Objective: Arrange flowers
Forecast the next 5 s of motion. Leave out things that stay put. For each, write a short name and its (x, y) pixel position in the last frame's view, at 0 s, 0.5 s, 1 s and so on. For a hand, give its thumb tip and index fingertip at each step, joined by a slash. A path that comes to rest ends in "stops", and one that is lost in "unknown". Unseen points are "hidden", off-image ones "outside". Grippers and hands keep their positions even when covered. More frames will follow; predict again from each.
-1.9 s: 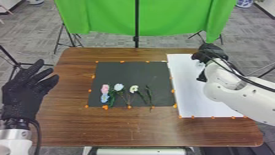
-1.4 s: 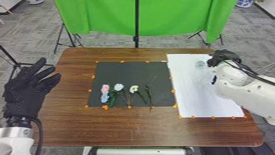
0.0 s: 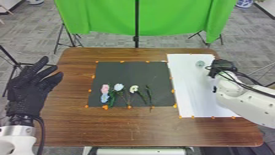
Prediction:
cream white flower: (208, 74) (201, 66) (174, 57) (145, 67) (139, 77) (137, 81) (138, 82) (139, 84) stops
right hand: (214, 76)/(210, 74) (206, 67)/(202, 64) (179, 59)/(175, 55) (149, 69)/(146, 64) (143, 77)/(139, 74) (142, 81)/(137, 77) (142, 81)/(138, 78) (142, 82)/(138, 79) (143, 82)/(139, 78) stops

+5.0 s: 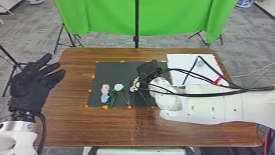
right hand: (144, 81)/(140, 77) (146, 77)/(141, 74) (160, 67)/(156, 62) (202, 61)/(197, 58) (207, 66)/(202, 64) (204, 68)/(199, 66) (201, 70)/(197, 68) (200, 71)/(195, 70) (196, 69)/(191, 67) (189, 65)/(184, 62) (193, 75)/(188, 74)

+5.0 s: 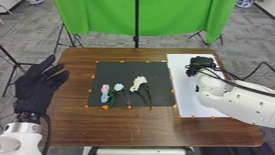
left hand: (64, 79)/(68, 72) (64, 79)/(68, 72) (64, 80)/(68, 73) (64, 80)/(67, 73) (64, 80)/(67, 73) (64, 78)/(67, 71) (65, 77)/(68, 70) (65, 77)/(68, 70) (65, 78)/(68, 71) (62, 81)/(65, 74) (55, 85)/(58, 78)
right hand: (193, 75)/(188, 74) (198, 76)/(193, 74) (188, 73)/(184, 71) (179, 71)/(175, 68) (168, 73)/(164, 69) (158, 81)/(153, 76) (152, 85)/(148, 80) (151, 86)/(146, 81) (152, 85)/(147, 80) (153, 84)/(147, 78) (154, 84)/(146, 74)

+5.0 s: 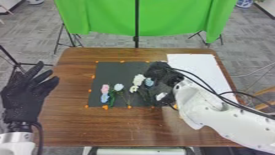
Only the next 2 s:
left hand: (55, 85)/(58, 78) (53, 85)/(56, 79) (52, 86)/(55, 79) (51, 87)/(53, 80) (51, 88)/(53, 81)
right hand: (154, 84)/(146, 74) (173, 78)/(166, 70) (191, 73)/(187, 66) (205, 69)/(202, 64) (200, 73)/(198, 68)

